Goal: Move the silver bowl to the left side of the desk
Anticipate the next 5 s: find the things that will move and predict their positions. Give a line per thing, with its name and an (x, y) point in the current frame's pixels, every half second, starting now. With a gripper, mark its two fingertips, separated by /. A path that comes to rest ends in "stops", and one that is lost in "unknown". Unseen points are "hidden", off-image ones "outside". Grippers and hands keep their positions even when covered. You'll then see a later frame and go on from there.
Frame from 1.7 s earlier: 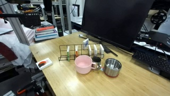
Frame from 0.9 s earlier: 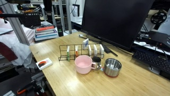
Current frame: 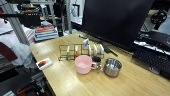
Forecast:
gripper: (61, 22)/(62, 15) (62, 23)/(64, 16) (80, 33)/(84, 25) (90, 45)/(95, 38) (90, 44)/(95, 37) (90, 52)/(98, 46) (89, 57)/(99, 51) (89, 57)/(98, 52) (92, 60)/(103, 56) (94, 62)/(105, 59) (95, 65)/(107, 63)

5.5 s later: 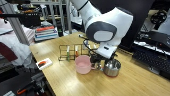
silver bowl with red base: (112, 68) (109, 68) (109, 68) (109, 68) (109, 68) (110, 68) (113, 66) (116, 63) (112, 46) (93, 35) (73, 29)
gripper: (93, 66)/(105, 64) (92, 67)/(104, 66) (98, 64)/(109, 61) (98, 65)/(110, 62) (98, 73)/(109, 70) (102, 72)/(108, 70) (105, 71)/(106, 70) (109, 65)/(110, 64) (104, 50)/(105, 49) (85, 35)/(85, 35) (69, 32)/(69, 31)

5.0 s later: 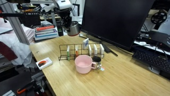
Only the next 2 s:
silver bowl with red base: (73, 29) (70, 34) (69, 38) (69, 43) (70, 45)
gripper: (69, 32)/(69, 31) (68, 36)/(68, 35) (68, 40)/(68, 39) (69, 45)/(69, 44) (70, 44)/(70, 42)

